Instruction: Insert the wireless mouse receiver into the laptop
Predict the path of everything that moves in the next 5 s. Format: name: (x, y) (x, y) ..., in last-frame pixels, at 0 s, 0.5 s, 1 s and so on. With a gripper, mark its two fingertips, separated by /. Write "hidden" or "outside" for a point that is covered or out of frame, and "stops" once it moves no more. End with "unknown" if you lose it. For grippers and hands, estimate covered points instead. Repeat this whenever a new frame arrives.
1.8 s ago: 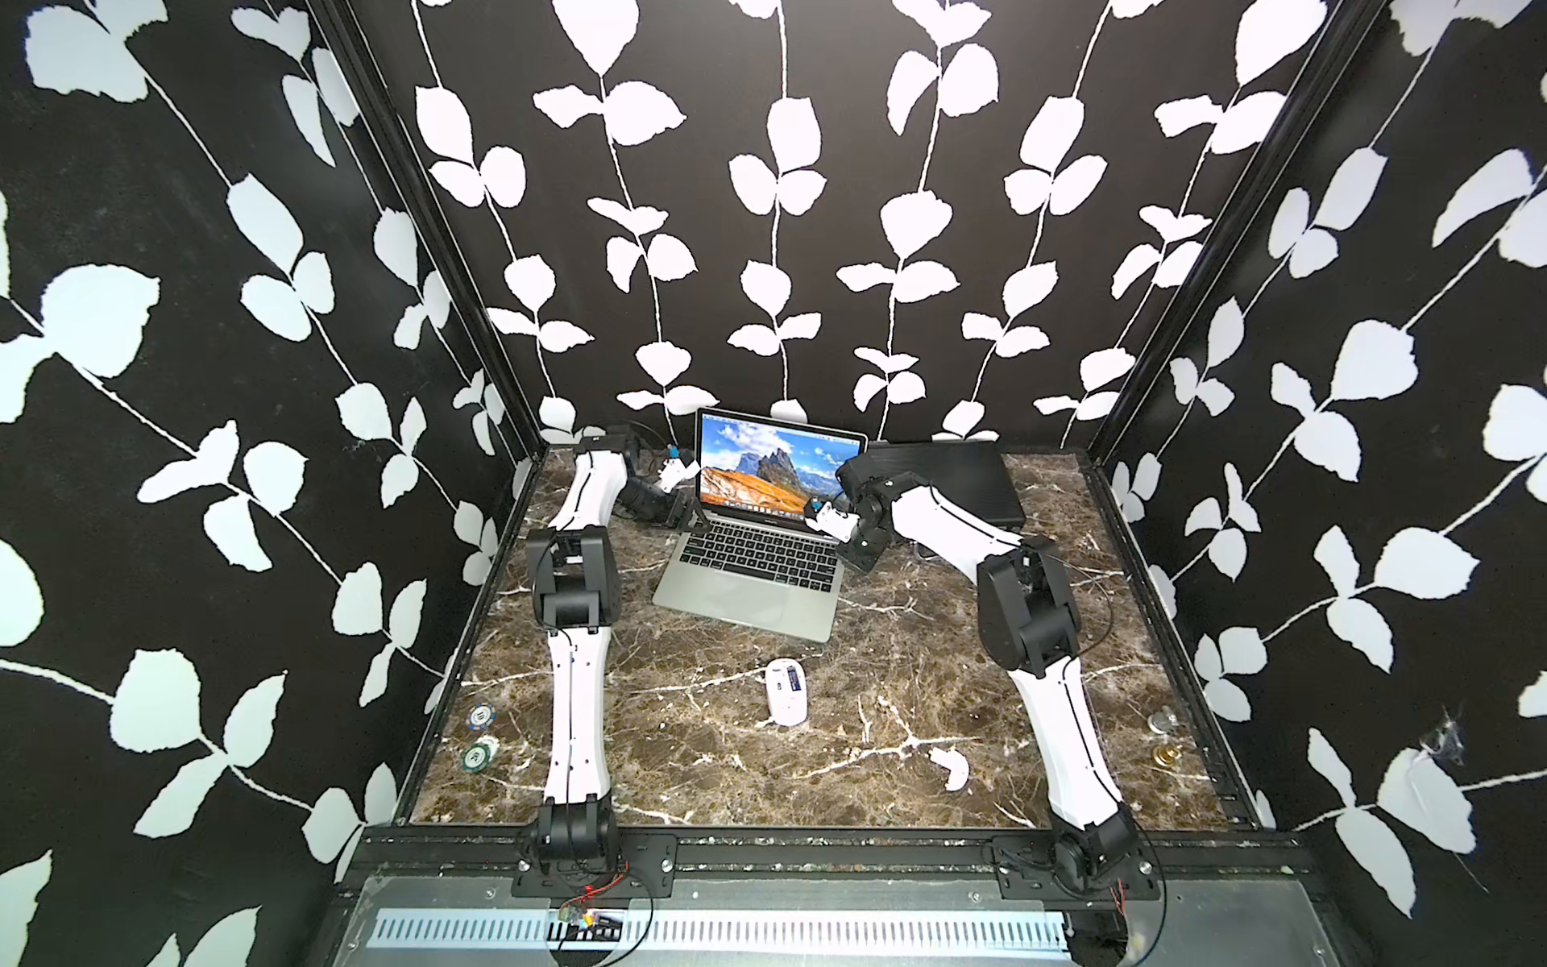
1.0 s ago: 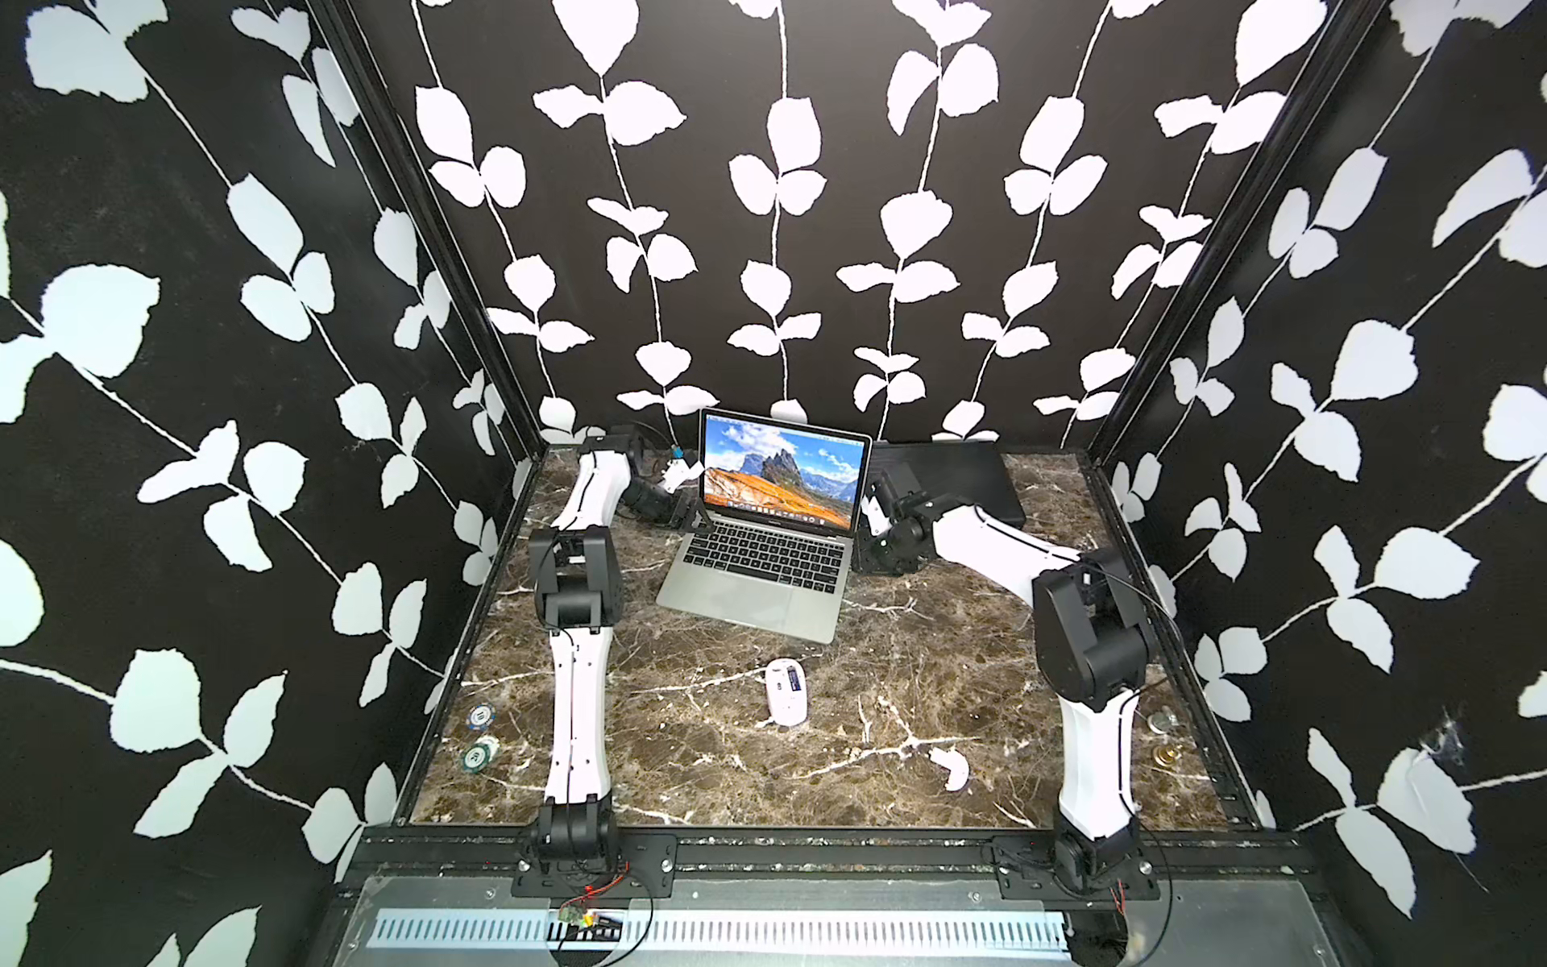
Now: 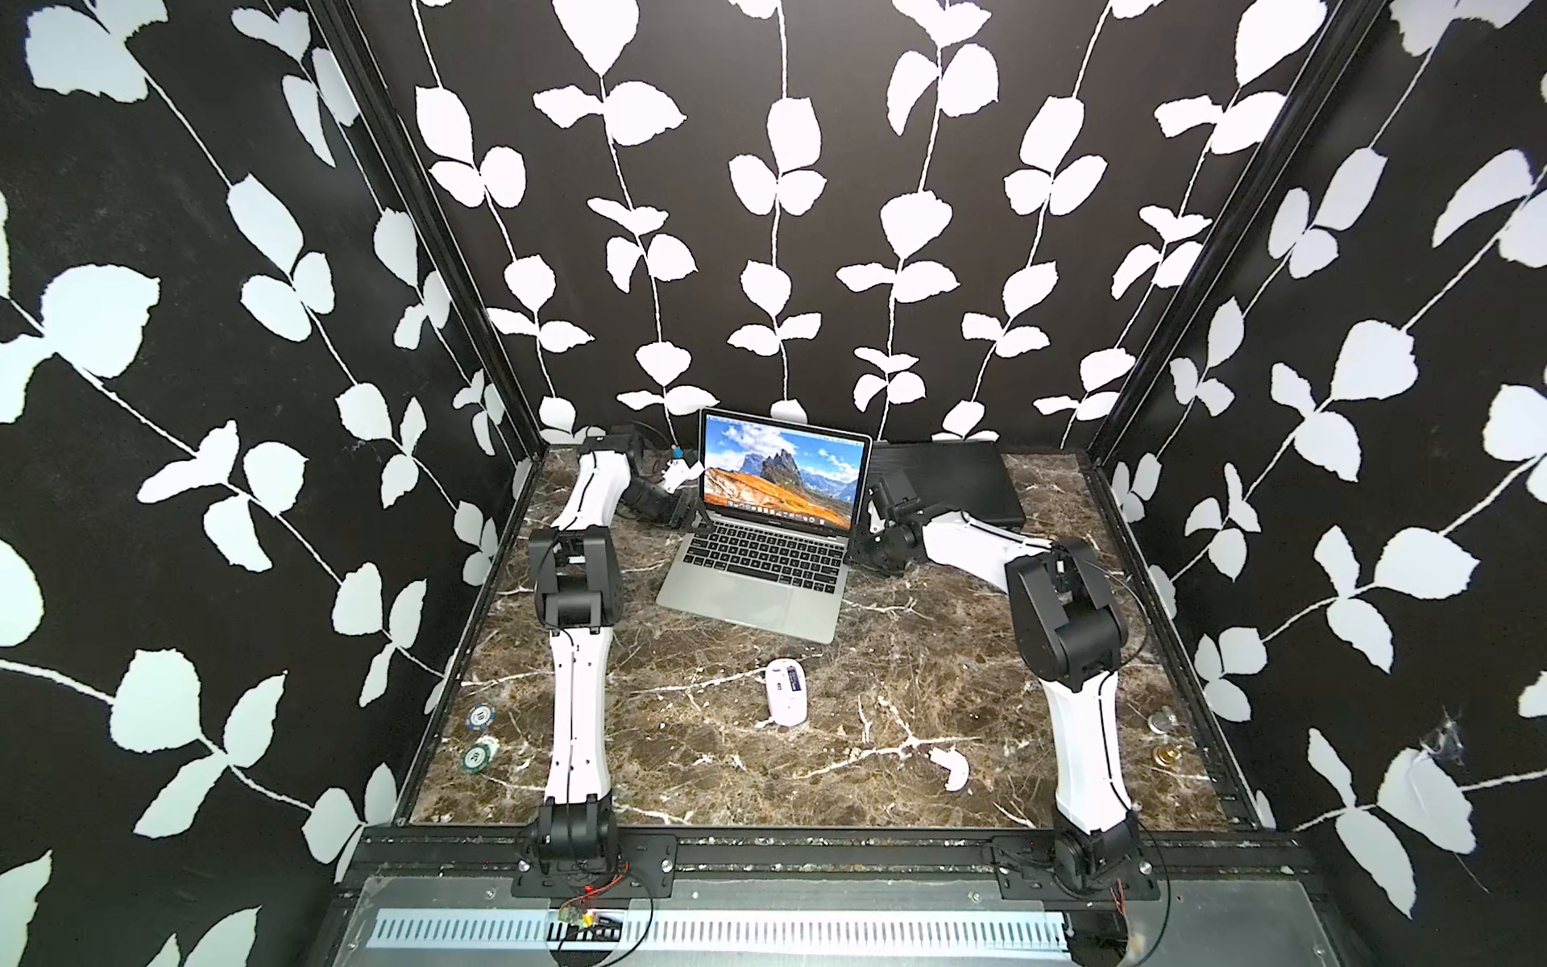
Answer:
white mouse battery cover: (950, 766) (950, 766) (950, 766) (950, 766) (950, 766) (950, 766) (950, 766) (950, 766) (952, 769) (950, 774) (919, 752)
left gripper: (701, 510)/(691, 527) (701, 510)/(691, 527) (700, 510)/(691, 527) (691, 500)/(682, 517) (671, 470)/(665, 487) (742, 594)/(735, 616) (771, 667)/(766, 701) (771, 665)/(766, 701) (773, 662)/(769, 699) stops
right gripper: (851, 556)/(848, 563) (849, 553)/(847, 560) (849, 551)/(847, 560) (855, 550)/(859, 571) (887, 550)/(890, 581) (919, 593)/(921, 622) (934, 636)/(939, 668) (964, 747)/(972, 778) (962, 752)/(969, 788) (952, 754)/(960, 783) (931, 740)/(933, 759)

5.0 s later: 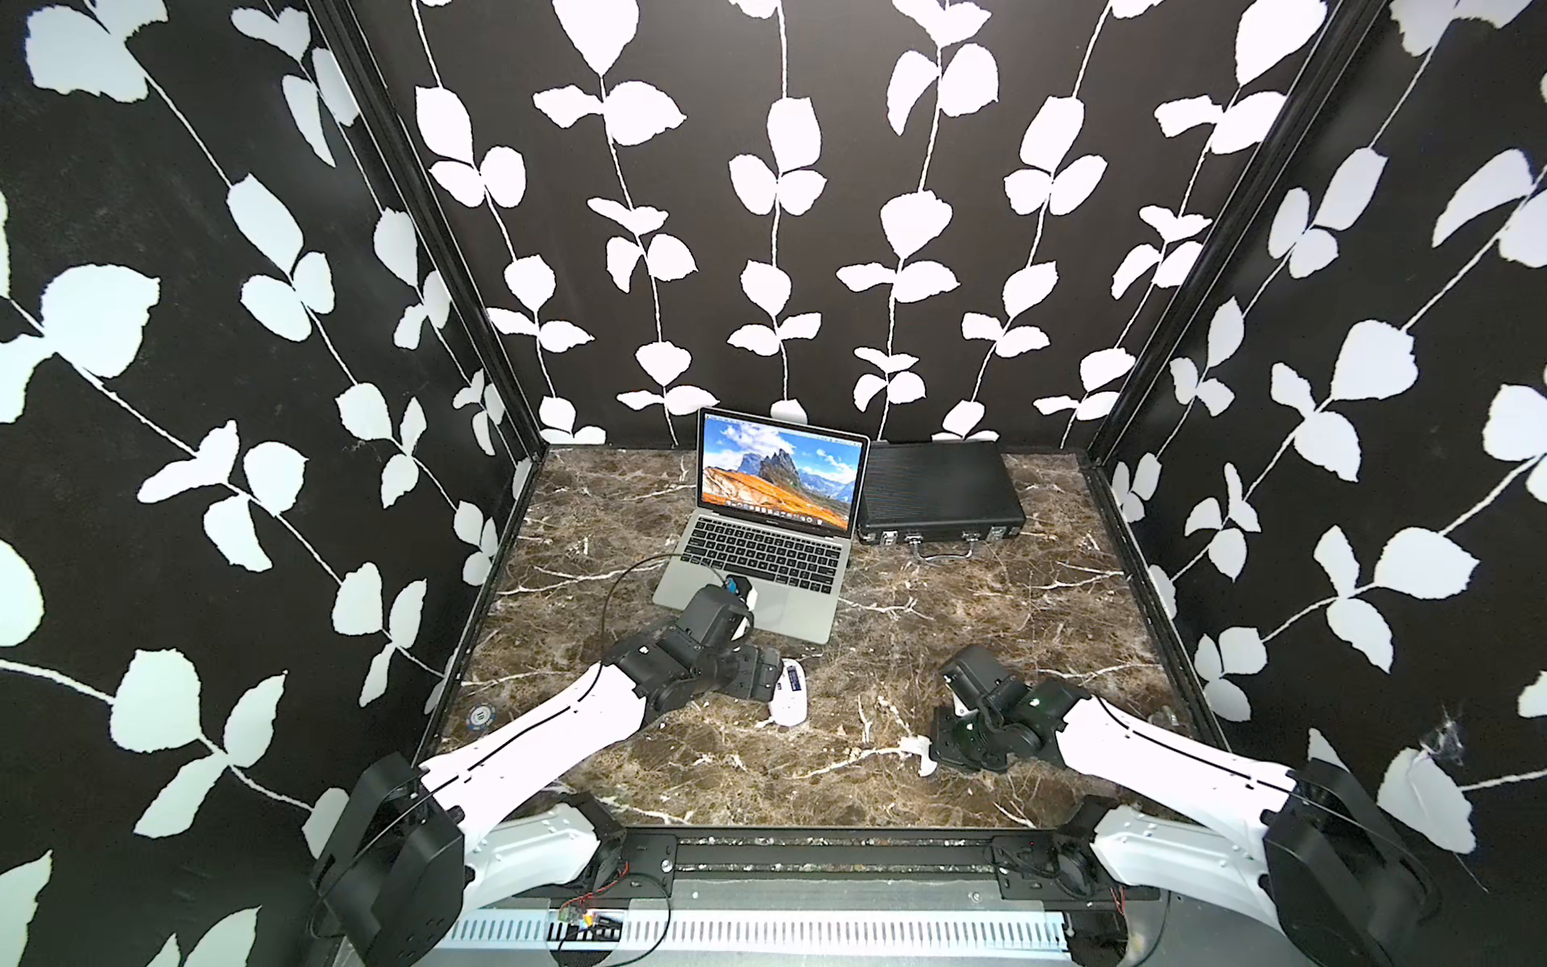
white mouse battery cover: (919, 752) (919, 679) (899, 645) (890, 638) (882, 638) (870, 631) (875, 571) (882, 579) stops
left gripper: (786, 665)/(773, 701) (824, 708)/(801, 735) (860, 643)/(844, 698) (873, 631)/(858, 673) (877, 633)/(863, 658) (877, 624)/(863, 643) (870, 568)/(865, 595) (872, 589)/(871, 607) (871, 598)/(871, 612) (861, 608)/(856, 622) (839, 629)/(821, 649)
right gripper: (931, 740)/(933, 759) (931, 669)/(931, 687) (913, 637)/(915, 648) (903, 630)/(905, 639) (894, 629)/(897, 638) (897, 607)/(902, 621) (923, 554)/(923, 566) (903, 562)/(896, 578) (892, 571)/(882, 587) stops

